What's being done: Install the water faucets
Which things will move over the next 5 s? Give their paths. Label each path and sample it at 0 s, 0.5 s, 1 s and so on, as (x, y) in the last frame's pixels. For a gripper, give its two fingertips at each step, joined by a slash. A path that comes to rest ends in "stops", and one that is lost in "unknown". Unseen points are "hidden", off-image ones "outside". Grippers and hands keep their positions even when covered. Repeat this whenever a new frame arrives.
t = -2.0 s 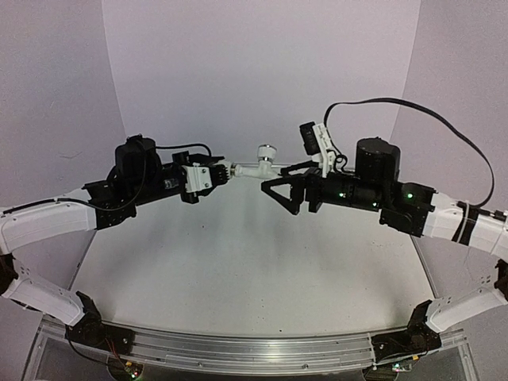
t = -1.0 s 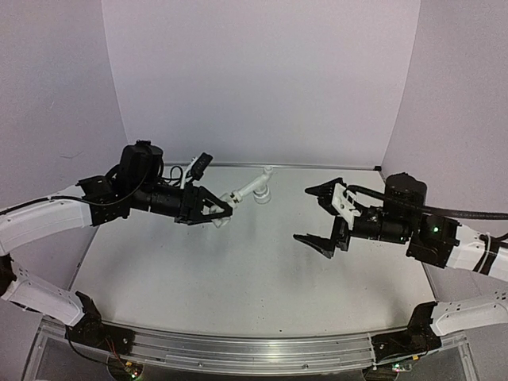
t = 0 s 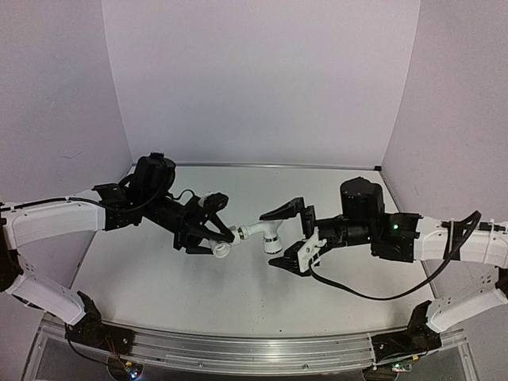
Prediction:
white faucet with chrome knob: (266, 232) (265, 230) (265, 229) (263, 229) (261, 227) (261, 234) (262, 219) (266, 228) (267, 241) stops
white pipe elbow fitting: (224, 243) (223, 241) (223, 240) (224, 239) (223, 235) (223, 227) (222, 206) (223, 223) (220, 240) stops
robot's left gripper: (228, 250)/(232, 239) (228, 249)/(232, 237) (228, 248)/(232, 237) (228, 248)/(233, 236) (224, 240)/(230, 234) (223, 224)/(227, 233) (227, 203)/(227, 216) (229, 233)/(229, 234) (225, 246)/(228, 239) stops
robot's right gripper: (270, 261)/(262, 217) (262, 253)/(255, 217) (263, 252)/(256, 213) (261, 249)/(254, 217) (258, 247)/(252, 215) (251, 243)/(247, 215) (259, 249)/(258, 209) (294, 257)/(291, 210) (280, 258)/(274, 221) (265, 255)/(261, 228) (260, 244)/(259, 233)

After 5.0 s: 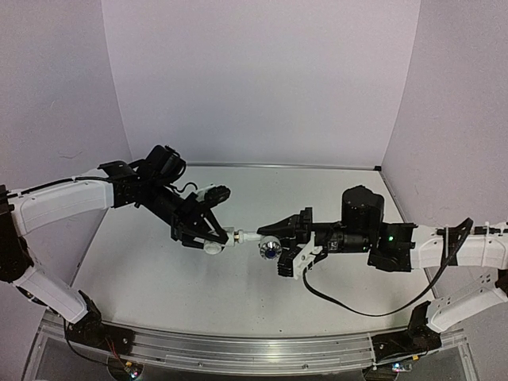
white faucet with chrome knob: (263, 242) (262, 237) (263, 227) (266, 209) (269, 186) (269, 179) (258, 165) (255, 184) (263, 216) (268, 235) (268, 236)
white pipe elbow fitting: (217, 240) (220, 237) (222, 226) (224, 208) (232, 175) (235, 164) (224, 170) (218, 195) (220, 229) (221, 250) (221, 250)
robot's left gripper: (223, 247)/(225, 240) (224, 245)/(227, 240) (228, 234)/(230, 235) (231, 210)/(231, 220) (242, 171)/(241, 187) (245, 156)/(244, 171) (229, 157)/(233, 170) (224, 182)/(229, 188) (226, 246)/(227, 243) (227, 260)/(228, 256) (226, 261)/(227, 259)
robot's right gripper: (260, 244)/(259, 233) (260, 246)/(260, 234) (260, 241)/(262, 230) (257, 223)/(261, 217) (258, 195)/(264, 195) (259, 185)/(265, 187) (259, 189)/(283, 189) (287, 220)/(306, 194) (290, 248)/(296, 201) (271, 263)/(264, 221) (260, 252)/(256, 233)

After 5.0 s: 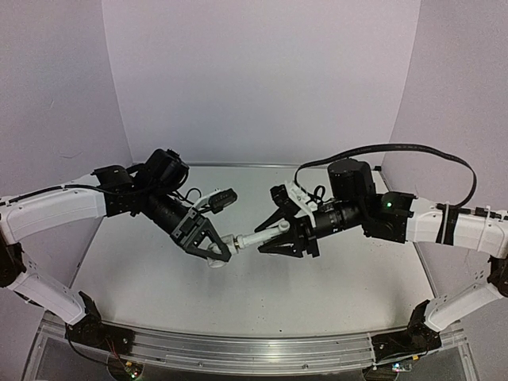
white faucet with chrome knob: (268, 236) (268, 230) (269, 214) (273, 200) (275, 179) (270, 162) (251, 169) (261, 214) (259, 228) (257, 228) (251, 207)
white pipe elbow fitting: (221, 250) (223, 230) (232, 201) (251, 174) (254, 150) (234, 159) (222, 192) (226, 242) (223, 255) (222, 254) (216, 224)
robot's left gripper: (227, 259)/(228, 257) (227, 233)/(230, 240) (237, 193)/(238, 208) (259, 160)/(256, 175) (260, 135)/(259, 148) (230, 154)/(237, 167) (231, 200)/(235, 202) (233, 256)/(234, 251) (228, 265)/(230, 261) (227, 262)/(230, 260) (216, 227)/(222, 235)
robot's right gripper: (259, 249)/(256, 233) (258, 234)/(258, 225) (259, 216)/(262, 209) (264, 202)/(268, 197) (267, 181)/(272, 177) (276, 201)/(293, 179) (287, 212)/(302, 176) (266, 241)/(266, 195) (255, 241)/(251, 215) (252, 239)/(249, 224) (243, 215)/(244, 205)

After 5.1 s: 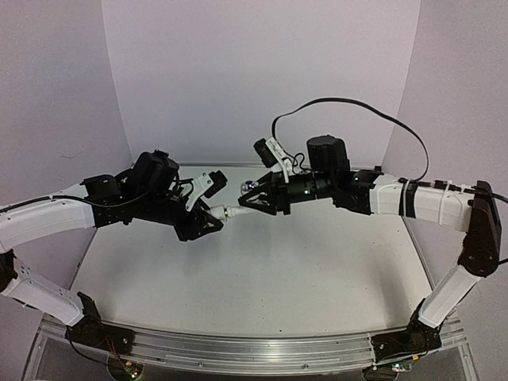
white faucet with chrome knob: (249, 200) (251, 184) (253, 186) (259, 192) (274, 204) (284, 211) (285, 201) (283, 178) (280, 161) (275, 156) (263, 180)
white pipe elbow fitting: (214, 214) (215, 193) (217, 198) (223, 210) (235, 222) (242, 226) (245, 208) (248, 170) (248, 147) (243, 151) (231, 189)
robot's left gripper: (214, 214)/(220, 224) (216, 183)/(221, 197) (198, 182)/(207, 194) (220, 206)/(227, 212) (245, 236)/(247, 237) (248, 236)/(250, 237) (247, 213)/(252, 219) (247, 164)/(251, 178) (251, 125)/(256, 137) (238, 148)/(245, 161) (237, 189)/(243, 200)
robot's right gripper: (239, 202)/(242, 195) (243, 172)/(248, 183) (254, 167)/(267, 190) (300, 163)/(321, 153) (289, 209)/(292, 183) (280, 222)/(279, 210) (278, 202)/(278, 199) (273, 169)/(276, 172) (275, 146)/(277, 154) (270, 144)/(277, 169) (299, 177)/(312, 174)

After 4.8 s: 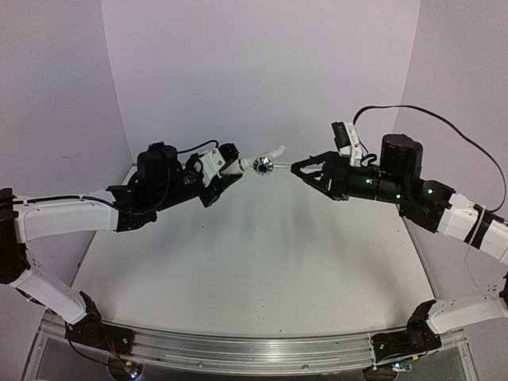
white faucet with chrome knob: (263, 163) (264, 213) (265, 224) (267, 223) (275, 197) (283, 168) (273, 150) (232, 145) (246, 188) (259, 231) (259, 251)
white pipe elbow fitting: (231, 167) (230, 232) (232, 247) (232, 245) (243, 204) (254, 156) (244, 143) (208, 166) (218, 212) (227, 256) (221, 271)
robot's left gripper: (232, 164)/(240, 176) (236, 243)/(239, 247) (237, 255)/(240, 257) (236, 253)/(240, 256) (234, 204)/(239, 217) (258, 144)/(261, 157) (240, 126)/(247, 138) (214, 167)/(223, 173) (227, 233)/(231, 230) (232, 266)/(234, 263) (225, 281)/(227, 276)
robot's right gripper: (293, 168)/(304, 178) (289, 221)/(296, 201) (266, 248)/(267, 227) (261, 235)/(262, 228) (260, 203)/(265, 203) (276, 167)/(280, 175) (273, 165)/(285, 179) (289, 176)/(312, 172) (282, 214)/(297, 185) (270, 245)/(271, 204) (273, 274)/(263, 227)

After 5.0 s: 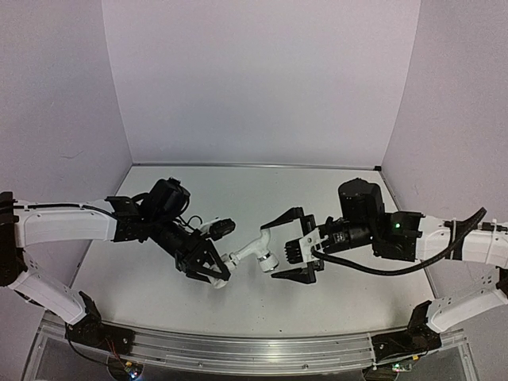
white faucet with chrome knob: (259, 251) (256, 256) (256, 258) (260, 256) (260, 242) (263, 217) (256, 217) (254, 216) (262, 224) (269, 217) (271, 214)
white pipe elbow fitting: (221, 271) (218, 275) (218, 275) (223, 269) (225, 247) (230, 223) (222, 221) (217, 221) (225, 229) (228, 219) (231, 214)
robot's left gripper: (225, 281)/(227, 276) (223, 286)/(225, 280) (222, 287)/(224, 281) (225, 286)/(228, 280) (221, 253)/(228, 258) (227, 215)/(233, 229) (221, 209)/(230, 222) (215, 225)/(223, 227) (226, 230)/(232, 231) (230, 217)/(236, 221) (235, 194)/(246, 228)
robot's right gripper: (273, 274)/(263, 227) (277, 281)/(264, 237) (262, 280)/(251, 246) (257, 275)/(252, 258) (250, 256)/(253, 240) (257, 212)/(263, 212) (267, 188)/(278, 198) (270, 200)/(282, 195) (259, 211)/(264, 210) (253, 209)/(254, 211) (258, 203)/(259, 210)

